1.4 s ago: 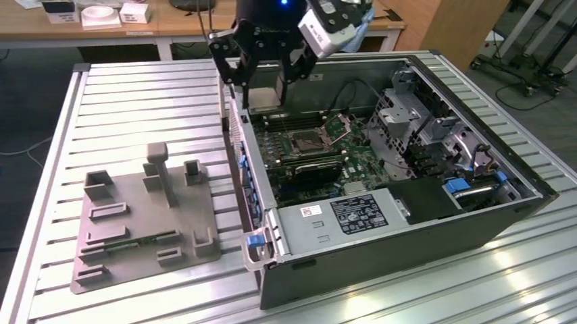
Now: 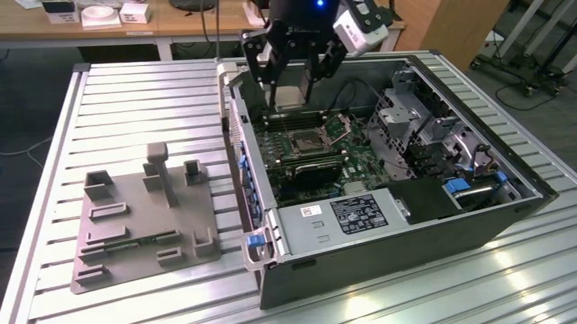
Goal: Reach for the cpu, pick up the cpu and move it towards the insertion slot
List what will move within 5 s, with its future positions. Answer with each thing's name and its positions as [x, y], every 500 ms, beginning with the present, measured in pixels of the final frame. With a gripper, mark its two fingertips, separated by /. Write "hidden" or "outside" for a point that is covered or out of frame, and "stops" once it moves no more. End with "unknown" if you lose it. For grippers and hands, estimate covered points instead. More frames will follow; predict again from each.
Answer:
silver square cpu: [288, 97] [298, 97] [307, 96] [313, 95] [313, 95] [313, 95] [319, 95] [330, 94] [333, 91] [333, 87] [337, 83]
gripper: [322, 138]/[294, 142] [330, 137]/[303, 141] [337, 136]/[311, 140] [345, 135]/[319, 139] [343, 135]/[317, 139] [343, 135]/[317, 139] [347, 135]/[321, 138] [358, 133]/[333, 137] [361, 129]/[336, 132] [360, 124]/[336, 127] [363, 120]/[340, 123]

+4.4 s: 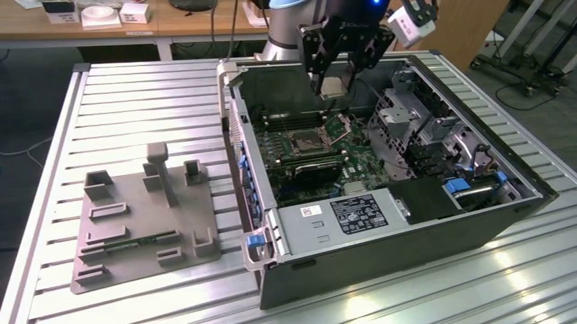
silver square cpu: [333, 87] [337, 84] [340, 81] [344, 79] [347, 76] [348, 74] [348, 73] [348, 73] [348, 72] [346, 72] [341, 69]
gripper: [360, 125]/[336, 128] [363, 121]/[339, 124] [367, 117]/[344, 120] [370, 114]/[348, 117] [372, 111]/[349, 114] [372, 108]/[350, 111] [372, 107]/[350, 110] [372, 107]/[350, 110] [372, 107]/[350, 110] [371, 106]/[349, 108] [365, 101]/[344, 104]

